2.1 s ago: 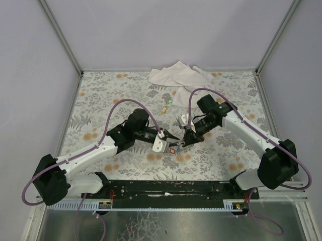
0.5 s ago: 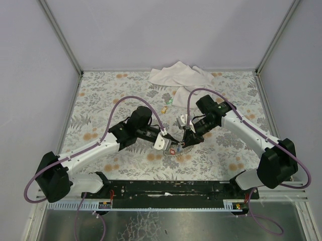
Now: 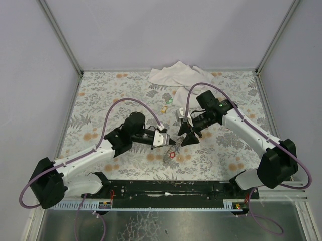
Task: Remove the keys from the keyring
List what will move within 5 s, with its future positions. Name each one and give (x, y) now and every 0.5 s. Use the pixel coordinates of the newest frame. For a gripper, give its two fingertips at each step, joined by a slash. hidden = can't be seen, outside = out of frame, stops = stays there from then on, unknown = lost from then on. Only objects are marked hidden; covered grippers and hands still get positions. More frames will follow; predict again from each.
large metal keyring with small rings: (172, 150) (175, 147) (174, 148) (172, 146) (172, 143) (172, 142) (172, 144) (171, 144) (170, 143) (168, 142) (166, 140)
key with blue tag: (177, 146) hidden hidden (174, 141) (174, 139) (174, 138) (173, 140) (172, 140) (171, 138) stops
key with red tag: (172, 155) (177, 149) (176, 149) (174, 148) (175, 146) (175, 145) (174, 147) (174, 148) (172, 146) (170, 146) (167, 145)
robot's left gripper: (177, 144)/(177, 144) (176, 139)/(176, 140) (174, 138)/(174, 139) (174, 136)/(174, 136) (173, 134)/(173, 134) (173, 132)/(173, 133) (172, 135)/(173, 136) (172, 136)/(173, 137) (171, 133)/(171, 133) (169, 131)/(169, 132) (166, 132)/(166, 132)
robot's right gripper: (181, 145)/(178, 136) (183, 140)/(181, 128) (179, 137)/(179, 134) (176, 142)/(175, 137) (175, 145)/(173, 138) (174, 143)/(173, 139) (175, 145)/(172, 139) (173, 143)/(171, 139) (171, 143)/(169, 138) stops

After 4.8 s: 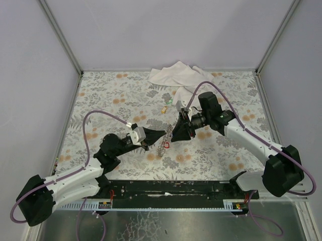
robot's right gripper: (171, 140)/(170, 137) (172, 140)/(171, 137) (170, 138)/(170, 135) (170, 140)/(169, 136) (172, 143)/(171, 140) (168, 146)/(167, 143) (169, 145)/(168, 142) (171, 141)/(170, 138) stops

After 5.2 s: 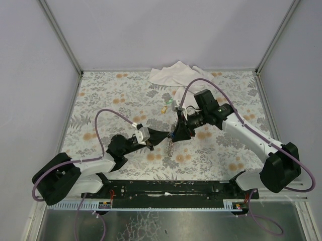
large metal keyring with small rings: (171, 140) (174, 135) (174, 126) (177, 124) (179, 122) (176, 121) (173, 126) (174, 126) stops
key with blue tag: (171, 135) (172, 129) (173, 120) (172, 115) (172, 111) (178, 116) (179, 117) (180, 118) stops
key with red tag: (171, 144) (175, 138) (175, 131) hidden hidden (182, 124) hidden hidden (182, 127) (179, 128) (179, 128)
robot's left gripper: (170, 132)/(171, 132) (174, 127)/(174, 128) (175, 116)/(175, 116) (174, 109)/(175, 109) (175, 109)/(176, 109) (173, 110)/(174, 110) stops
robot's right gripper: (172, 140)/(172, 137) (172, 138)/(172, 135) (173, 127)/(173, 124) (172, 123)/(170, 114) (181, 122)/(179, 111) (184, 107)/(185, 102) (180, 106)/(180, 105) (179, 113)/(179, 111) (177, 115)/(177, 113) stops

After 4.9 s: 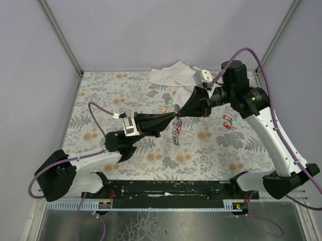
large metal keyring with small rings: (176, 125) (176, 126) (177, 127) (176, 128) (175, 131) (174, 133) stops
key with blue tag: (180, 120) (181, 120) (182, 120) (182, 122) (181, 124) (179, 127) (177, 128) stops
key with red tag: (179, 129) (180, 128) (180, 128) (180, 128) (179, 131) (177, 133) (175, 134) (177, 134) (176, 134) stops
robot's left gripper: (175, 112)/(175, 112) (174, 110)/(175, 113) (165, 111)/(170, 121) (160, 108)/(164, 112) (171, 125)/(179, 127) (171, 125)/(176, 126) (171, 122)/(176, 124) (169, 123)/(173, 124) (167, 122)/(172, 123) (171, 121)/(175, 121) (172, 123)/(172, 123)
robot's right gripper: (177, 115)/(177, 115) (177, 115)/(177, 115) (177, 116)/(177, 116) (178, 117)/(178, 117) (176, 121)/(176, 121) stops

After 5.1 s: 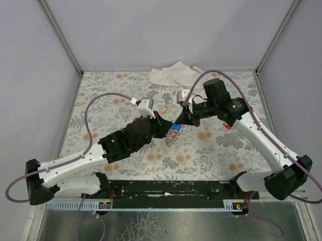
large metal keyring with small rings: (173, 132) (171, 136) (170, 140) (174, 139) (172, 141) stops
key with blue tag: (176, 127) (171, 131) (170, 134) (169, 140) (170, 138) (170, 138) (170, 140) (170, 141) stops
key with red tag: (174, 134) (173, 139) (174, 142) (176, 143) (175, 144) (173, 145) (173, 145) (175, 146) stops
robot's left gripper: (171, 122)/(171, 122) (166, 127)/(166, 127) (164, 130)/(164, 130) (166, 135)/(167, 135) (164, 136)/(168, 142) (167, 134)/(170, 139) (168, 134)/(170, 137) (170, 138)/(170, 138) (169, 136)/(169, 137) (169, 138)/(169, 139) (169, 139)/(170, 140)
robot's right gripper: (176, 123)/(176, 123) (173, 128)/(173, 128) (172, 131)/(172, 131) (173, 133)/(173, 133) (174, 134)/(174, 134) stops

